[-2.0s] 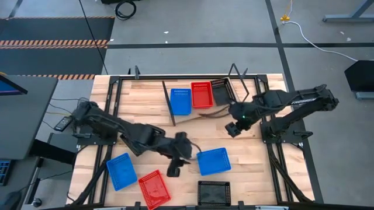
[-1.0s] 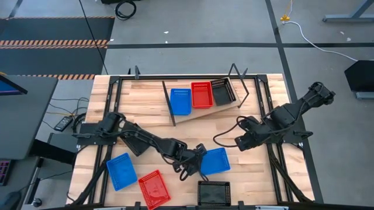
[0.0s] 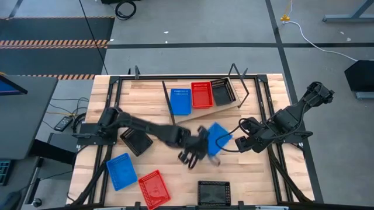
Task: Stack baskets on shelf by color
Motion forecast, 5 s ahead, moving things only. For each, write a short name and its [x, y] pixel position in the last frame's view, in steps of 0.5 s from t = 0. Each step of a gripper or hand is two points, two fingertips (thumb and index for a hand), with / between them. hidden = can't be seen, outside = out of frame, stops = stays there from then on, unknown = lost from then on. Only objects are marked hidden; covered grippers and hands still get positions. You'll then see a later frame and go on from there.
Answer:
blue plastic basket: [215, 139] [202, 103] [187, 95] [183, 98] [182, 100] stops
black plastic basket: [214, 193] [214, 193] [214, 193] [214, 193] [214, 193] [214, 193] [214, 193] [214, 193] [214, 193] [214, 193] [214, 185]
robot's left gripper: [203, 145]/[202, 146] [194, 101]/[194, 101] [180, 100]/[180, 100] [177, 104]/[177, 104] [179, 106]/[179, 109] [180, 106]/[181, 112] [181, 135]/[180, 140] [180, 156]/[182, 161] [173, 175]/[177, 179] [175, 181]/[179, 185] [179, 185]/[182, 188]
robot's right gripper: [240, 147]/[246, 145] [238, 146]/[245, 144] [238, 145]/[244, 142] [238, 144]/[244, 141] [238, 144]/[244, 141] [237, 145]/[244, 142] [239, 153]/[244, 148] [243, 177]/[240, 168] [236, 196]/[229, 189] [232, 195]/[224, 190] [229, 192]/[227, 191]

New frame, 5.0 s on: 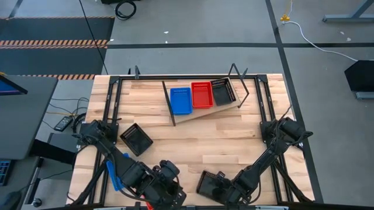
black plastic basket: [213, 187] [217, 149] [220, 124] [223, 99] [223, 92] stops
robot's left gripper: [179, 185]/[183, 188] [182, 177]/[185, 181] [207, 150]/[210, 155] [204, 113]/[206, 118] [201, 106]/[203, 111] [199, 107]/[201, 111] [174, 114]/[176, 119] [177, 118]/[179, 122] [161, 121]/[164, 125] [157, 142]/[159, 146] [156, 177]/[158, 182]
robot's right gripper: [229, 194]/[227, 192] [227, 161]/[227, 161] [229, 117]/[229, 116] [228, 102]/[228, 102] [227, 102]/[227, 102] [226, 103]/[226, 102] [229, 101]/[228, 96] [224, 102]/[224, 98] [229, 94]/[230, 89] [234, 110]/[235, 107] [241, 135]/[242, 132]

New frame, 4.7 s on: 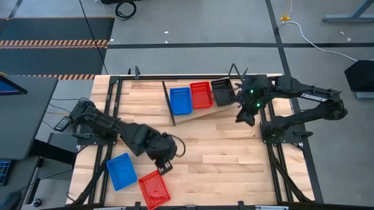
red plastic basket: [154, 190] [154, 190] [154, 190] [153, 186] [169, 175] [189, 160] [202, 145] [203, 137] [202, 131] [204, 115] [208, 98]
robot's left gripper: [162, 159]/[165, 163] [151, 193]/[153, 198] [156, 209]/outside [156, 202]/[157, 207] [165, 193]/[165, 194] [185, 179]/[185, 179] [189, 156]/[189, 156] [190, 149]/[190, 149] [191, 143]/[191, 144] [189, 124]/[187, 129] [190, 102]/[190, 108]
robot's right gripper: [236, 122]/[236, 119] [241, 145]/[241, 141] [233, 151]/[233, 147] [238, 158]/[238, 154] [237, 158]/[238, 155] [223, 133]/[224, 130] [214, 125]/[216, 122] [210, 130]/[212, 128] [208, 126]/[208, 125] [208, 108]/[208, 108] [208, 86]/[208, 86]

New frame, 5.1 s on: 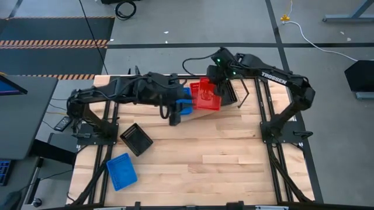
human hand: outside [240, 208]/[235, 201] [237, 207]/[230, 196] [235, 206]/[226, 193] [236, 205]/[227, 193] [236, 205]/[227, 193] outside outside outside outside outside
robot's left gripper: [194, 99]/[195, 105] [201, 87]/[203, 93] [200, 85]/[202, 90] [200, 86]/[203, 91] [200, 86]/[203, 91] [201, 88]/[203, 93] [197, 84]/[199, 89] [193, 84]/[195, 89] stops
robot's right gripper: [208, 83]/[208, 83] [203, 81]/[203, 81] [200, 82]/[200, 82] [200, 83]/[200, 81] [201, 84]/[200, 80] [201, 81]/[201, 80] [204, 100]/[204, 95] [201, 108]/[201, 102] [207, 113]/[207, 108] [210, 111]/[209, 106] [205, 110]/[205, 106]

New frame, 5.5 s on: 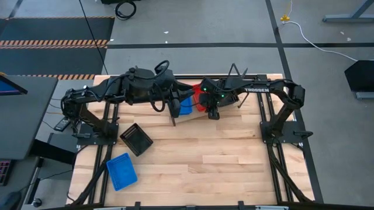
black plastic basket: [136, 139] [136, 139] [136, 139] [136, 139] [136, 139] [139, 143] [139, 143] [146, 142] [167, 139] [187, 138] [190, 139]
robot's left gripper: [193, 87]/[195, 91] [174, 98]/[177, 102] [150, 126]/[153, 131] [151, 146]/[154, 149] [142, 146]/[145, 149] [142, 148]/[147, 154] [145, 148]/[150, 154] [152, 154]/[153, 156] [170, 158]/[170, 158] [176, 151]/[176, 151] [178, 148]/[178, 149]
robot's right gripper: [205, 113]/[204, 108] [205, 107]/[205, 102] [210, 100]/[211, 95] [213, 99]/[214, 93] [216, 102]/[217, 96] [216, 102]/[218, 96] [216, 101]/[219, 96] [215, 103]/[218, 98] [213, 107]/[216, 103] [207, 117]/[210, 115] [201, 126]/[204, 125]

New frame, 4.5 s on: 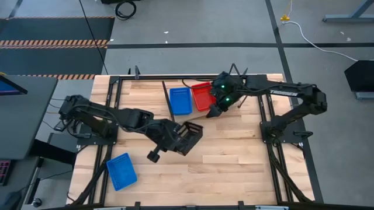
black plastic basket: [187, 138] [190, 139] [194, 138] [193, 139] [195, 138] [198, 135] [213, 119] [227, 99] [227, 88] stops
human hand: outside outside outside outside outside outside outside outside [268, 208]/[262, 201] [265, 207]/[258, 195] [263, 205]/[254, 191]
robot's left gripper: [176, 151]/[176, 151] [178, 148]/[178, 149] [180, 148]/[180, 148] [179, 149]/[179, 149] [181, 148]/[181, 148] [186, 142]/[185, 143] [191, 119]/[189, 126] [191, 110]/[192, 117] stops
robot's right gripper: [207, 117]/[210, 115] [201, 126]/[204, 125] [198, 134]/[201, 132] [200, 126]/[203, 124] [201, 130]/[205, 127] [202, 133]/[203, 132] [210, 116]/[210, 116] [221, 89]/[221, 89] [222, 76]/[222, 75] [221, 79]/[221, 79] [221, 79]/[220, 77]

